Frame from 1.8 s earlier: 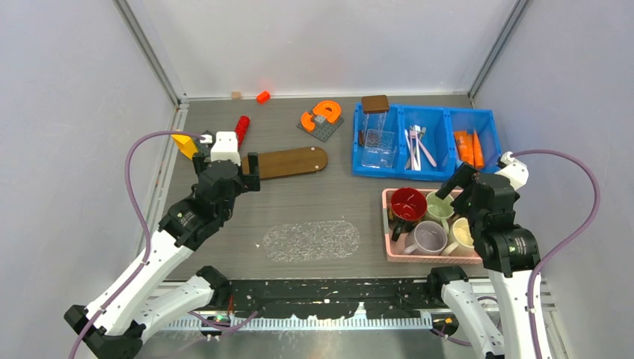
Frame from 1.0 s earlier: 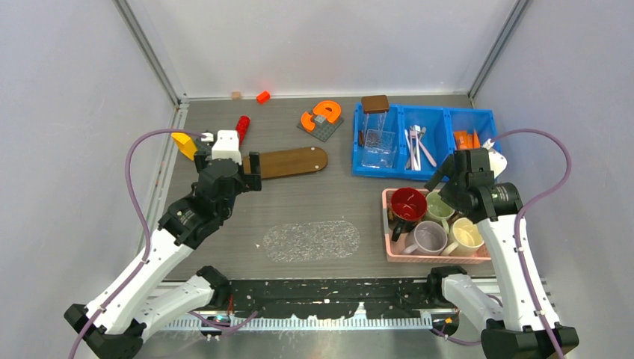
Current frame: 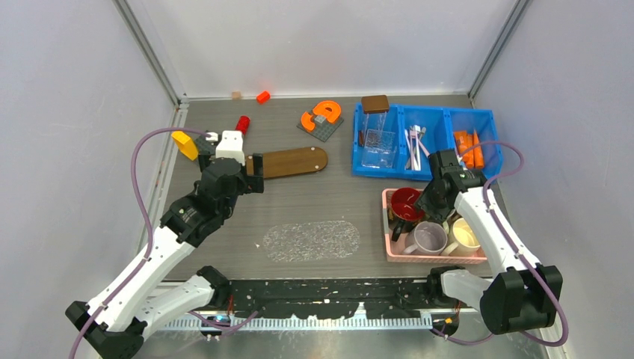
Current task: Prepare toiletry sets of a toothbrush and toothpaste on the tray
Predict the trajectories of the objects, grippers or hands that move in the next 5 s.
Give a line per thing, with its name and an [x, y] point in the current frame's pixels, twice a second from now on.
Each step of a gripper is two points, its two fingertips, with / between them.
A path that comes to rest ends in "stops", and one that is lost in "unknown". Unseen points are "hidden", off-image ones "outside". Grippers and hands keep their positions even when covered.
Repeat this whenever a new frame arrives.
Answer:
red mug with black handle: [407, 207] [407, 207] [409, 202] [412, 186] [389, 183] [359, 186] [338, 188] [325, 193] [289, 167] [268, 153] [256, 151]
robot's left gripper: [223, 168]/[257, 169] [224, 168]/[259, 170] [239, 168]/[272, 171] [261, 171]/[292, 174] [297, 177]/[328, 182] [310, 178]/[338, 179] [317, 185]/[328, 185] [308, 190]/[310, 190] [274, 173]/[276, 173] [237, 148]/[239, 148] [236, 153]/[238, 152]
robot's right gripper: [419, 212]/[429, 219] [416, 211]/[424, 217] [423, 215]/[425, 216] [433, 191]/[436, 193] [395, 188]/[398, 188] [365, 191]/[367, 191] [356, 190]/[359, 191] [339, 185]/[356, 189] [354, 169]/[384, 178] [383, 169]/[414, 179] [385, 170]/[416, 179]

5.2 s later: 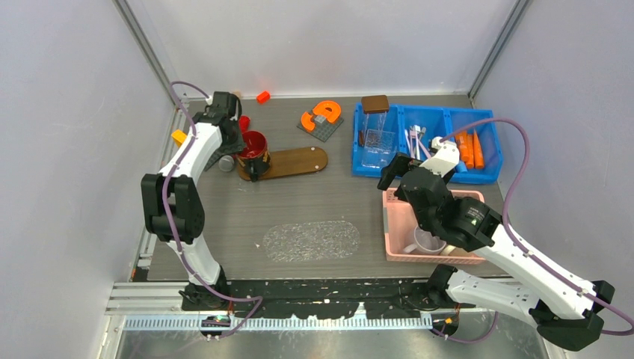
clear plastic holder: [377, 149] [377, 149] [377, 149] [377, 149] [377, 149] hidden hidden hidden hidden [378, 145] [358, 151]
robot's left gripper: [236, 153]/[238, 152] [235, 154]/[237, 153] [223, 150]/[248, 145] [229, 144]/[260, 141] [227, 171]/[258, 171] [214, 173]/[247, 173] [210, 173]/[244, 172] [210, 174]/[244, 173] [213, 175]/[247, 174] [234, 167]/[266, 166] [265, 162]/[293, 160]
robot's right gripper: [385, 169]/[416, 179] [384, 170]/[415, 179] [383, 172]/[415, 180] [382, 158]/[416, 164] [375, 150]/[406, 146] [374, 156]/[394, 140] [370, 157]/[381, 143] [375, 151]/[378, 146] [379, 142]/[381, 139] [373, 141]/[375, 140] [356, 142]/[357, 142]

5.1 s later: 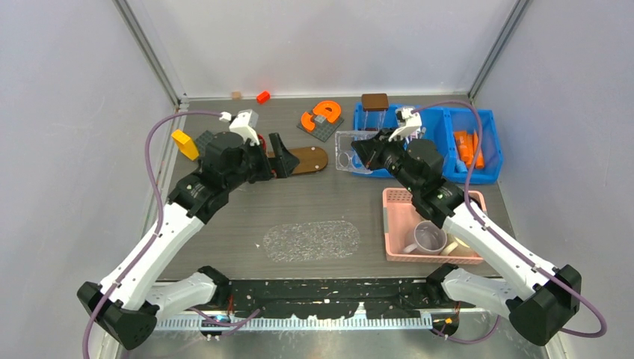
clear plastic holder: [356, 152] [346, 152] [343, 156] [343, 156] [343, 156] [341, 155] [330, 151] [305, 148] [293, 152] [288, 154] [285, 155]
robot's left gripper: [271, 161]/[298, 159] [305, 163]/[327, 163] [310, 161]/[328, 161] [313, 160]/[331, 161] [329, 160]/[341, 161] [337, 161]/[339, 161] [326, 155]/[328, 155] [302, 150]/[304, 150] [292, 153]/[294, 153] [288, 154]/[290, 154] [284, 156]/[286, 156]
robot's right gripper: [354, 142]/[355, 142] [347, 141]/[348, 141] [344, 144]/[345, 145] [344, 146]/[345, 146] [343, 145]/[344, 145] [343, 145]/[344, 145] [361, 141]/[383, 146] [419, 151]/[450, 163] [431, 159]/[463, 173] stops

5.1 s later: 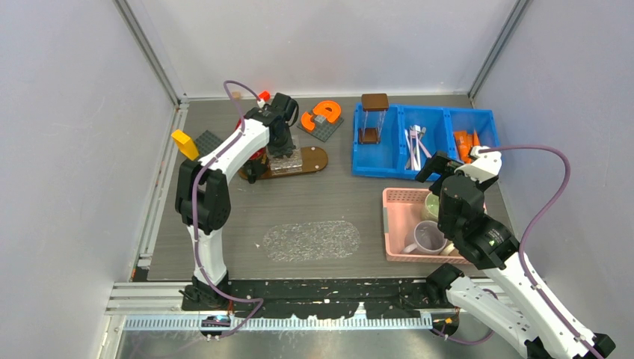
light green mug: [438, 207] [438, 207] [438, 207] [438, 207] [438, 207] [438, 207] [438, 207] [438, 207] [437, 207] [434, 198] [429, 181]
robot's left gripper: [284, 156]/[286, 156] [280, 157]/[287, 155] [278, 156]/[290, 153] [258, 141]/[289, 134] [222, 164]/[255, 163] [210, 170]/[244, 170] [205, 170]/[240, 170] [204, 171]/[239, 170] [206, 171]/[241, 171] [211, 170]/[245, 171] [228, 167]/[260, 166]
robot's right gripper: [429, 159]/[461, 172] [427, 159]/[460, 172] [424, 160]/[457, 172] [416, 154]/[450, 165] [404, 156]/[436, 166] [411, 156]/[440, 168] [443, 185]/[464, 200] [445, 207]/[455, 217] [444, 214]/[450, 218] [445, 212]/[447, 214] [441, 189]/[444, 191]

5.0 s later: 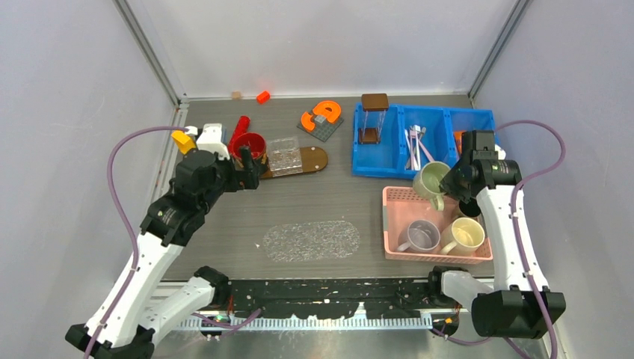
light green mug: [432, 181] [403, 177] [378, 178] [358, 183] [351, 183] [346, 181] [338, 168] [323, 144] [318, 146] stops
robot's left gripper: [226, 167]/[258, 166] [259, 168]/[289, 167] [300, 173]/[330, 174] [319, 171]/[345, 172] [327, 172]/[342, 173] [333, 172]/[334, 172] [325, 158]/[327, 159] [313, 137]/[314, 137] [311, 134]/[312, 134] [305, 137]/[306, 137] [304, 137]/[305, 138]
robot's right gripper: [443, 191]/[445, 193] [417, 183]/[419, 185] [390, 185]/[392, 187] [368, 189]/[370, 190] [360, 188]/[362, 189] [356, 188]/[360, 190] [350, 167]/[372, 181] [380, 168]/[404, 180] [393, 170]/[418, 182] [397, 172]/[423, 183] [398, 172]/[423, 184]

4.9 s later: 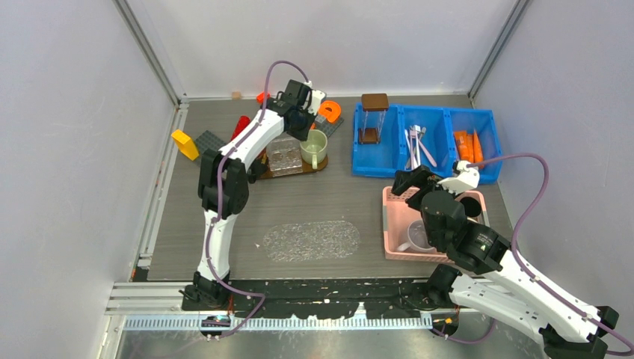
robot's left gripper: [304, 137]/[305, 138] [304, 138]/[305, 138] [303, 138]/[307, 140] [299, 127]/[313, 132] [286, 142]/[311, 146] [285, 149]/[310, 152] [281, 155]/[306, 158] [275, 160]/[300, 163] [275, 160]/[300, 163] [281, 159]/[298, 159] [282, 157]/[299, 155]

